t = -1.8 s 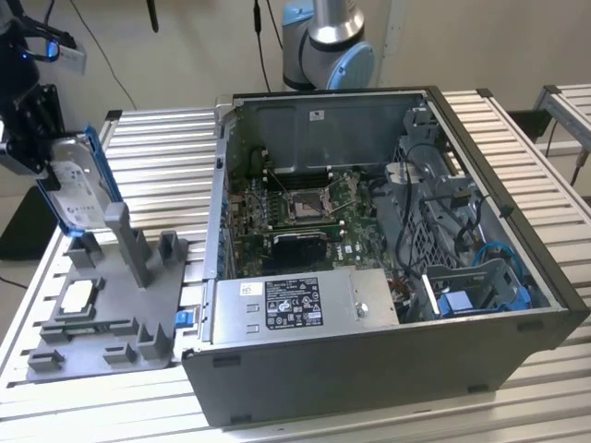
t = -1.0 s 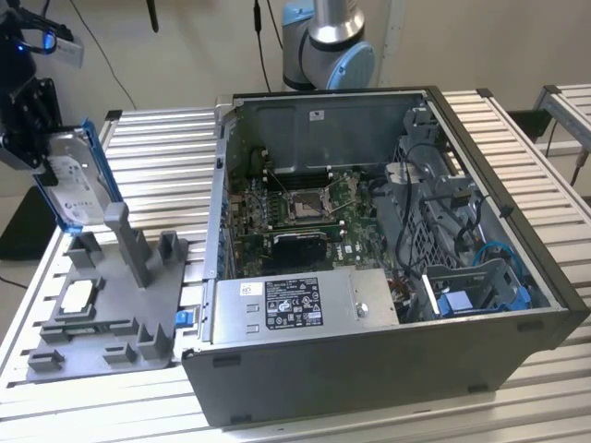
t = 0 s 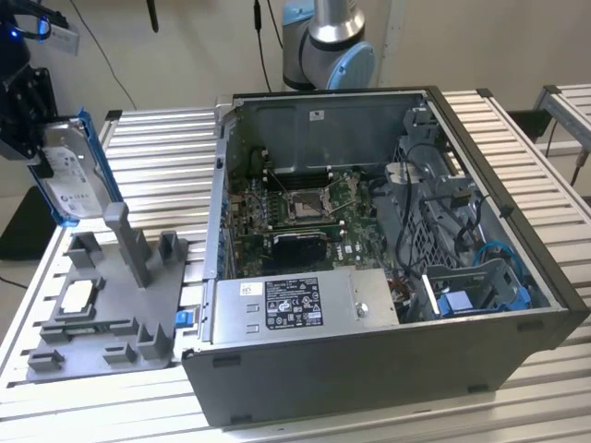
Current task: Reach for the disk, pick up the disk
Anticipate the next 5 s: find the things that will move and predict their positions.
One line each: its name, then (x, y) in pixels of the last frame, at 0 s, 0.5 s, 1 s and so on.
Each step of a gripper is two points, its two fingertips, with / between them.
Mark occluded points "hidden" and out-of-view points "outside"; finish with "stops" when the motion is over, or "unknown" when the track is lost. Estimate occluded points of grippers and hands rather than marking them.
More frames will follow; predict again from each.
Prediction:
hard disk in blue caddy: (71, 171) (69, 163) (66, 156) (63, 150) (59, 143) (57, 137) (53, 131) (49, 124) (46, 116) (43, 110) (40, 105)
black robot gripper: (44, 174)/(50, 165) (40, 167)/(46, 158) (37, 161)/(42, 152) (33, 154)/(39, 145) (29, 147)/(35, 138) (25, 141)/(32, 132) (22, 134)/(28, 125) (18, 127)/(24, 119) (14, 120)/(21, 112) (10, 114)/(18, 106) (8, 108)/(15, 100)

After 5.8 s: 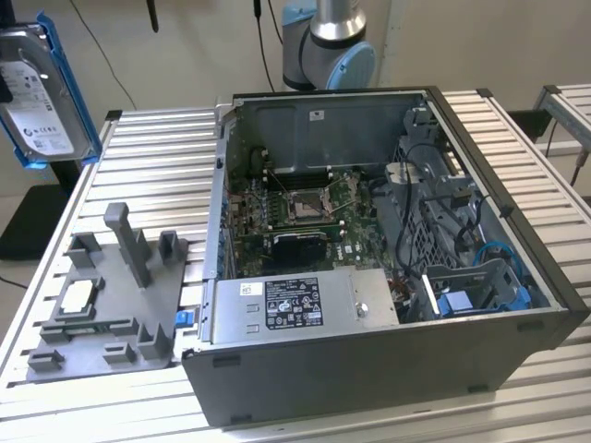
hard disk in blue caddy: (36, 97) (31, 87) (27, 78) (21, 66) (16, 53) (12, 40) (7, 28) (3, 18) (2, 12) (1, 6) (0, 2)

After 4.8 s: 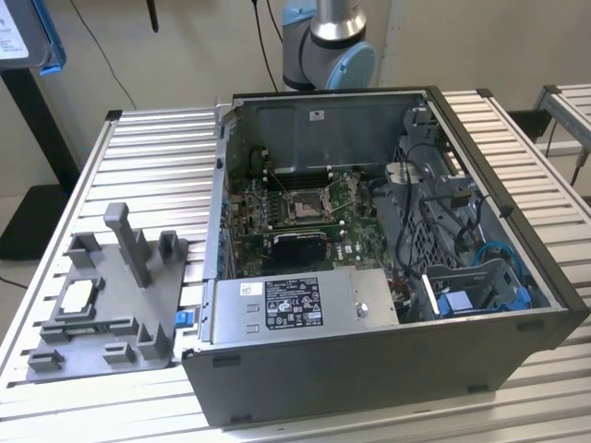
hard disk in blue caddy: (0, 2) (1, 2) (1, 2) (2, 2) (3, 2) (14, 2) (30, 2) (48, 1) (67, 0) (87, 0) (110, 0)

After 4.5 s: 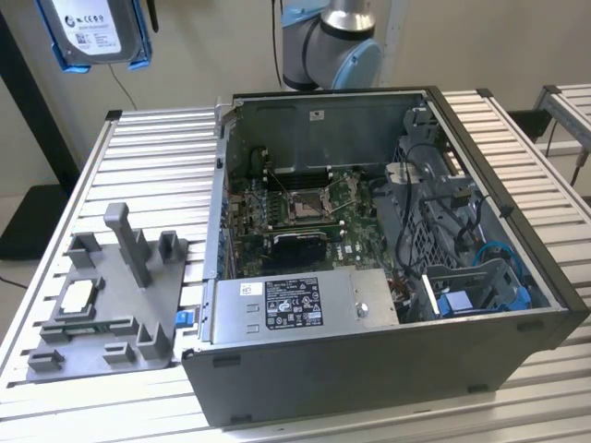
hard disk in blue caddy: (87, 0) (110, 0) (123, 0) (140, 0) (160, 0) (176, 0) (192, 0) (208, 0) (223, 0) (238, 0) (253, 0)

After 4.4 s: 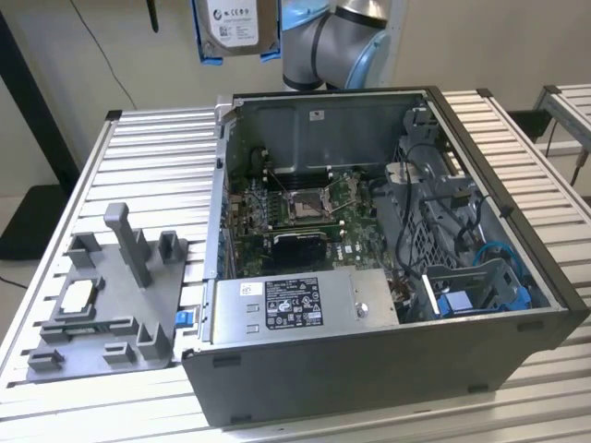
hard disk in blue caddy: (235, 0) (250, 0) (264, 0) (279, 0) (293, 0) (307, 0) (320, 0) (334, 0) (347, 0) (362, 0) (376, 0)

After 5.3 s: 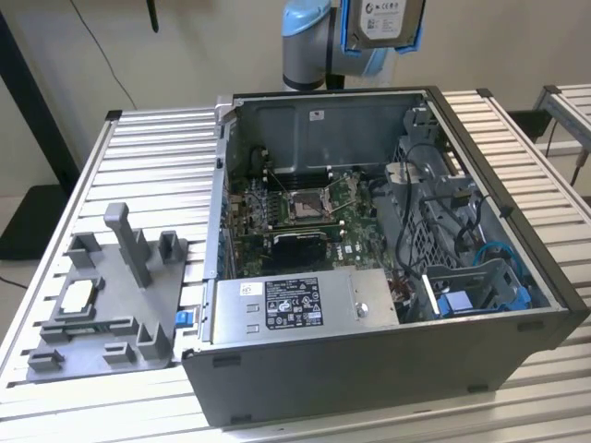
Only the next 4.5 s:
hard disk in blue caddy: (385, 0) (396, 0) (407, 0) (417, 0) (424, 0) (432, 0) (439, 0) (441, 0) stops

